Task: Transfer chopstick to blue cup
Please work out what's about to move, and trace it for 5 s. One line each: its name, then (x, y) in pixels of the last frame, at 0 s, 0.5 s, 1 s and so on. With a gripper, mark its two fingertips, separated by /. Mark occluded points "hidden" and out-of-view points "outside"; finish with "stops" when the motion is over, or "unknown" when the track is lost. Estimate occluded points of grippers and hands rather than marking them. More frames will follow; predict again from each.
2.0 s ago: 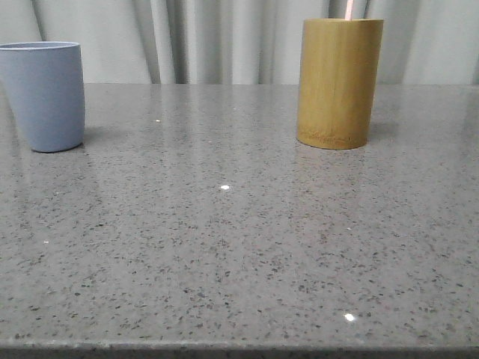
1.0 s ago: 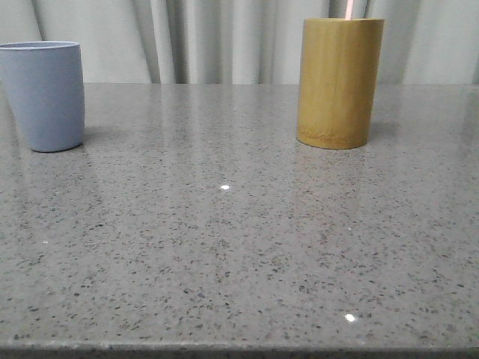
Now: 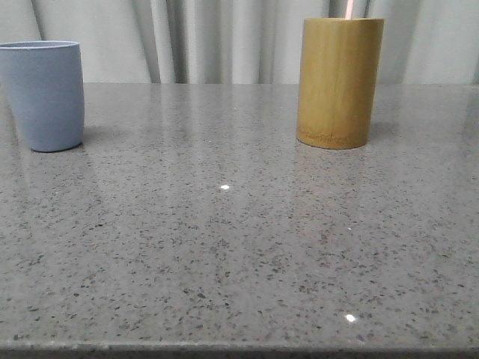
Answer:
blue cup: (45, 96) (45, 96) (45, 96) (45, 96) (45, 96) (45, 94) (45, 87) (106, 73) (186, 79) (192, 89) (195, 91)
black gripper: outside outside outside outside outside (7, 73)/(33, 63) (13, 70)/(27, 62) (74, 62)/(86, 53) (159, 64)/(172, 56) (163, 55)/(183, 48) (162, 34)/(189, 28)

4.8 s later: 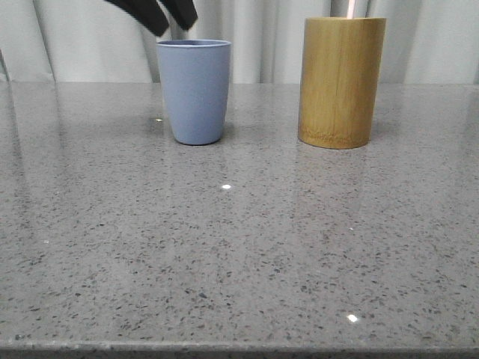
bamboo holder: (339, 83) (339, 83) (339, 83) (339, 83) (339, 83) (339, 83) (351, 84) (359, 85) stops
pink chopstick: (344, 57) (344, 57) (344, 57) (344, 57) (344, 57) (350, 56) (366, 42) hidden hidden (200, 11) (195, 32)

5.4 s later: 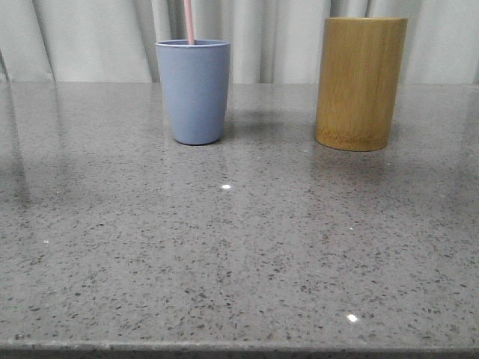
pink chopstick: (192, 49) (188, 51) (185, 54) stops

